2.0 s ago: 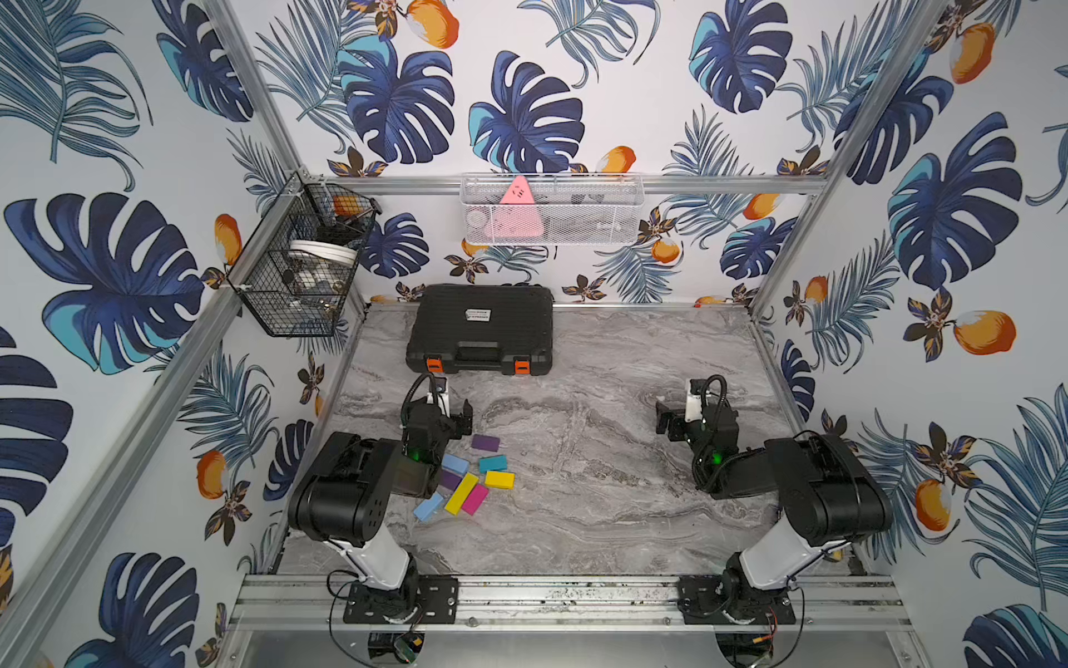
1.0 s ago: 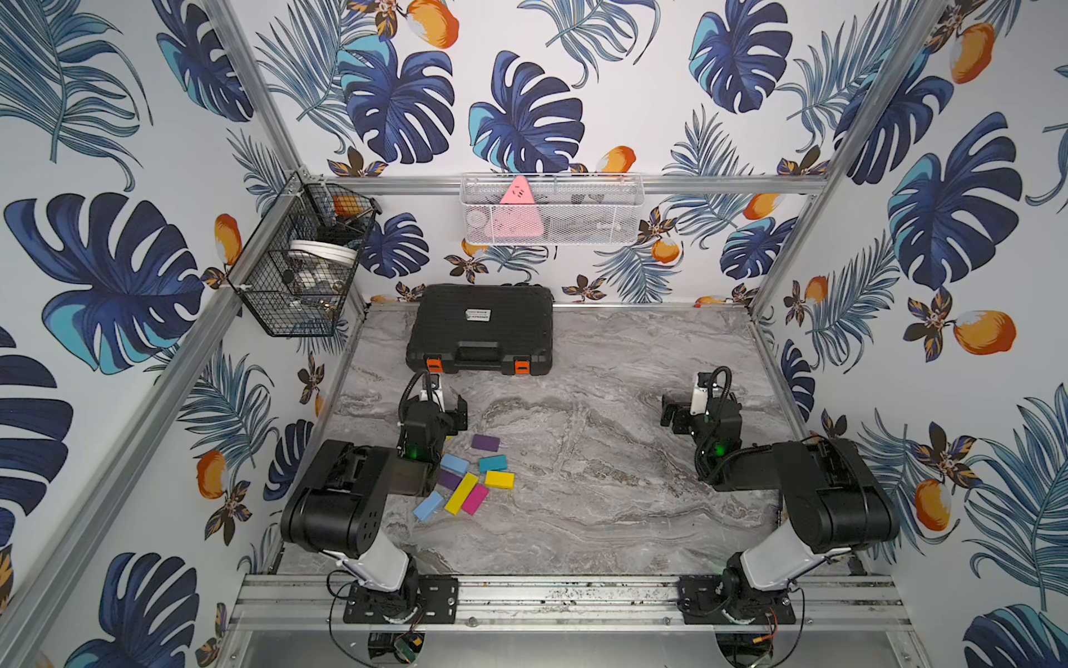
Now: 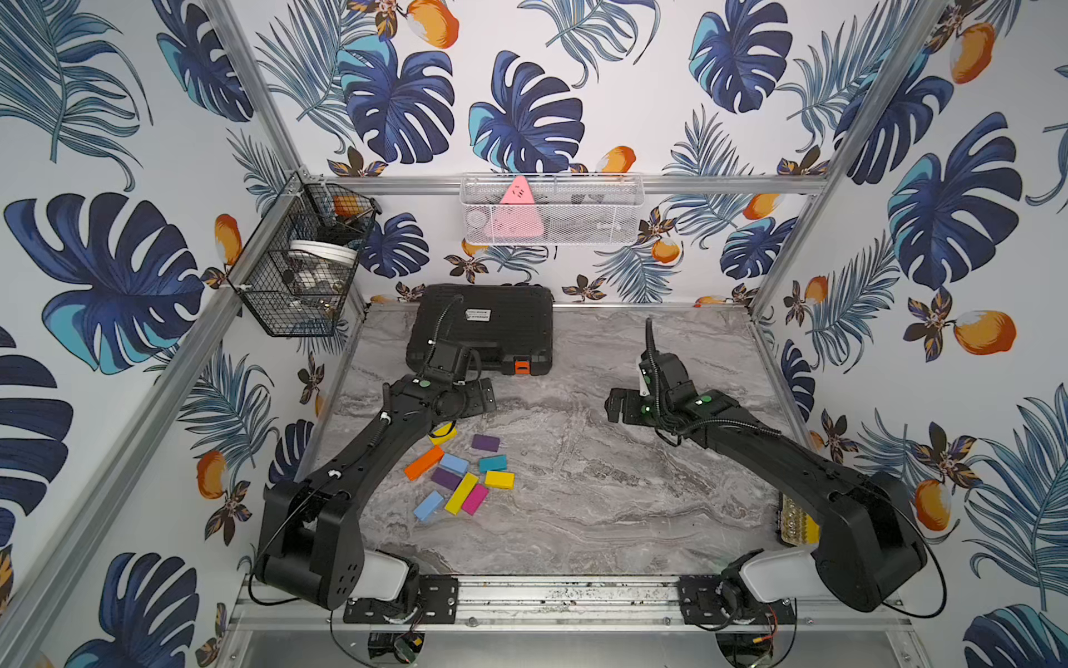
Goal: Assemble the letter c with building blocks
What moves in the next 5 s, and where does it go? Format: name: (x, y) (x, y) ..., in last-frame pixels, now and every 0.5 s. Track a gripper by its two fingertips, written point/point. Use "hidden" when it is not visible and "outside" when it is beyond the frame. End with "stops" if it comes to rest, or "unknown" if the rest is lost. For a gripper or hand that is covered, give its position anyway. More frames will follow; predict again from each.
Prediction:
short purple block: (486, 443) hidden hidden hidden hidden hidden hidden hidden (589, 444) hidden hidden
left gripper: (492, 406)/(467, 406) (502, 439)/(473, 435) (504, 447)/(472, 439) (500, 446)/(472, 440) (499, 446)/(472, 441) (522, 442)/(496, 436) (598, 457)/(572, 448) (611, 456)/(579, 444) (542, 419)/(516, 419) (509, 414)/(486, 419) (509, 416)/(486, 422)
right gripper: (609, 402)/(622, 417) (619, 421)/(631, 437) (619, 423)/(631, 441) (623, 421)/(633, 442) (625, 421)/(635, 442) (633, 417)/(642, 439) (648, 416)/(657, 438) (652, 419)/(661, 441) (609, 434)/(627, 451) (569, 439)/(602, 453) (573, 441)/(602, 453)

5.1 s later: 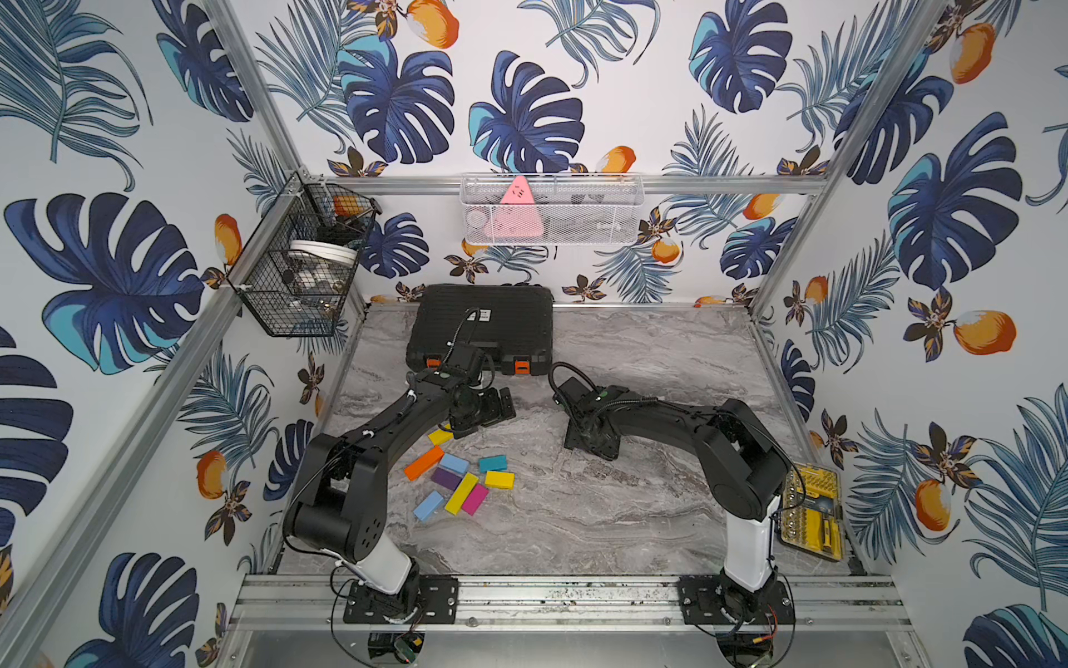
left gripper: (509, 416)/(486, 423) (509, 418)/(485, 424) (507, 423)/(484, 429) (507, 423)/(484, 429) (502, 417)/(479, 425) (479, 402)/(456, 418) (458, 396)/(431, 424) stops
right gripper: (574, 441)/(602, 453) (584, 443)/(611, 450) (604, 444)/(631, 446) (611, 443)/(640, 445) (596, 440)/(629, 443) (543, 445)/(575, 448) (483, 471)/(517, 477) (479, 476)/(514, 484) (481, 477)/(513, 484) stops

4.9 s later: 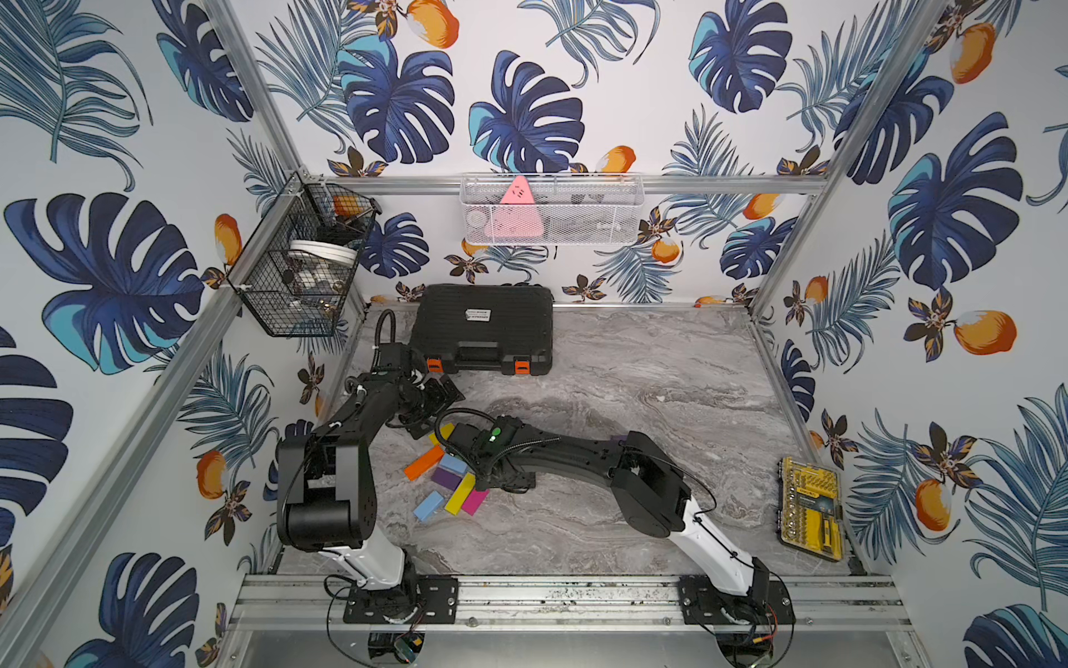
left gripper: (461, 397)/(431, 426) (461, 397)/(431, 426) (490, 408)/(460, 429) (517, 417)/(486, 436) (536, 425)/(505, 442) (550, 433)/(520, 446) (583, 440)/(559, 449) (594, 436)/(575, 448) (599, 435)/(578, 446) stops
right gripper: (486, 478)/(512, 484) (497, 483)/(524, 488) (553, 454)/(580, 457) (578, 443)/(605, 444) (590, 436)/(618, 440) (607, 424)/(635, 434) (634, 425)/(656, 441) (631, 427)/(651, 444) (627, 428)/(646, 446) stops

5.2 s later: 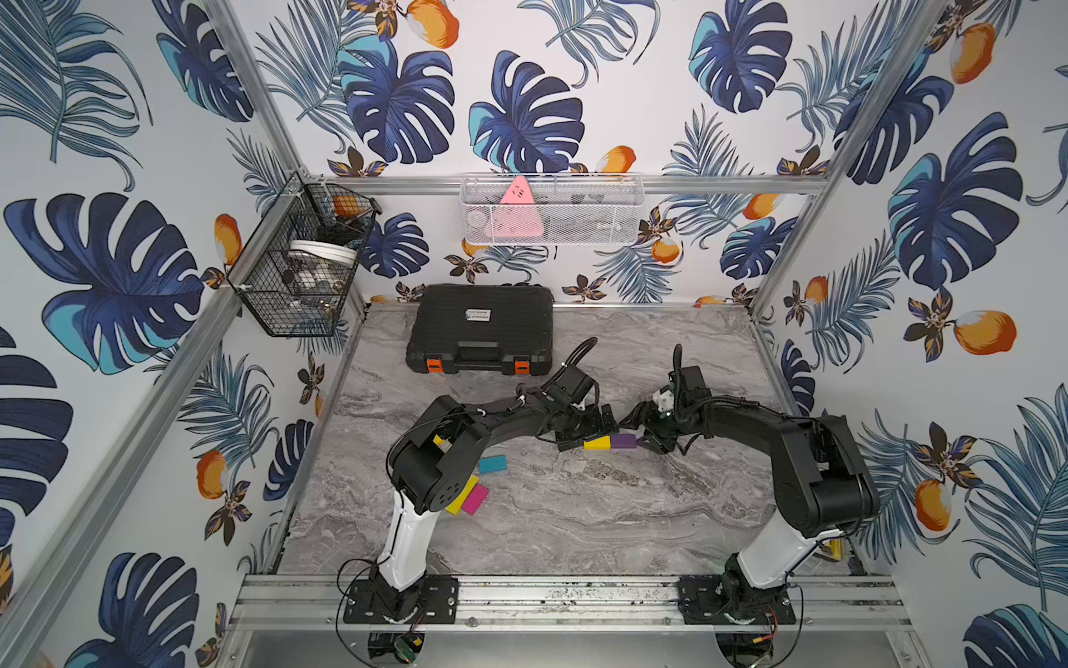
left gripper: (602, 434)/(582, 446) (602, 434)/(582, 446) (605, 433)/(582, 446) (608, 432)/(582, 446) (603, 425)/(576, 439) (560, 394)/(530, 412) (507, 431)/(478, 451) (478, 466)/(449, 486) (477, 480)/(448, 497) (489, 486)/(459, 497) (492, 482)/(459, 491)
right gripper: (622, 428)/(639, 444) (622, 428)/(639, 444) (622, 424)/(642, 444) (621, 421)/(644, 444) (624, 421)/(647, 444) (630, 417)/(655, 440) (585, 439)/(608, 455) (553, 464)/(573, 477) (551, 479)/(571, 493) stops

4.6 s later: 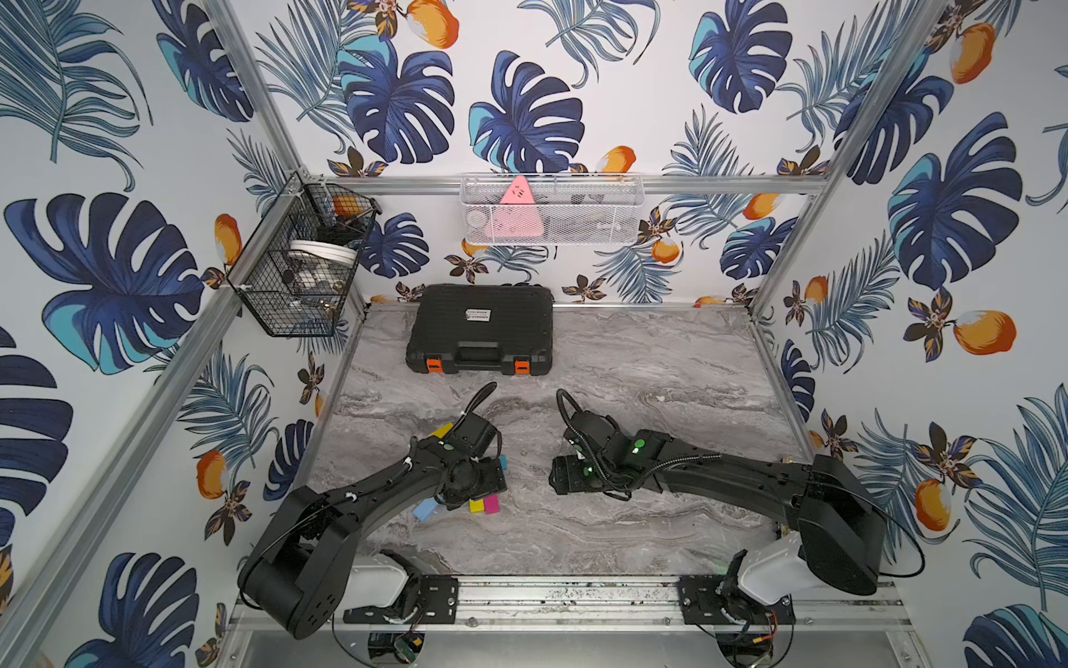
long yellow block: (474, 493) (474, 491) (474, 491) (475, 491) (476, 491) (475, 492) (477, 473) (511, 468) (564, 484) (589, 491) (589, 491)
left gripper: (494, 486)/(462, 496) (492, 481)/(459, 490) (490, 479)/(457, 488) (488, 482)/(460, 489) (486, 485)/(464, 489) (485, 487)/(466, 490) (487, 470)/(468, 473) (521, 467)/(501, 469) (576, 483)/(554, 483) (585, 477)/(561, 478) (545, 441)/(517, 448)
right gripper: (552, 479)/(572, 493) (552, 479)/(572, 493) (553, 479)/(573, 493) (555, 478)/(575, 492) (556, 478)/(576, 491) (557, 478)/(577, 491) (565, 461)/(584, 475) (591, 456)/(609, 471) (624, 466)/(642, 481) (629, 474)/(649, 488) (605, 481)/(629, 492)

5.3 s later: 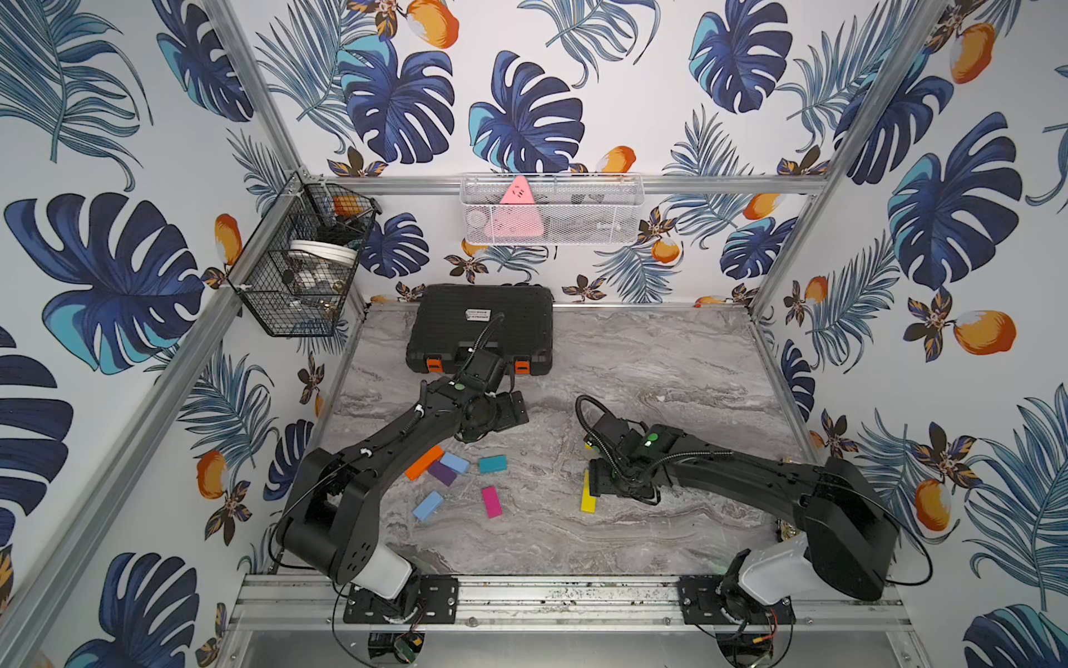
right gripper: (591, 486)/(617, 494) (574, 489)/(604, 494) (578, 490)/(601, 492) (580, 486)/(602, 488) (584, 479)/(606, 481) stops

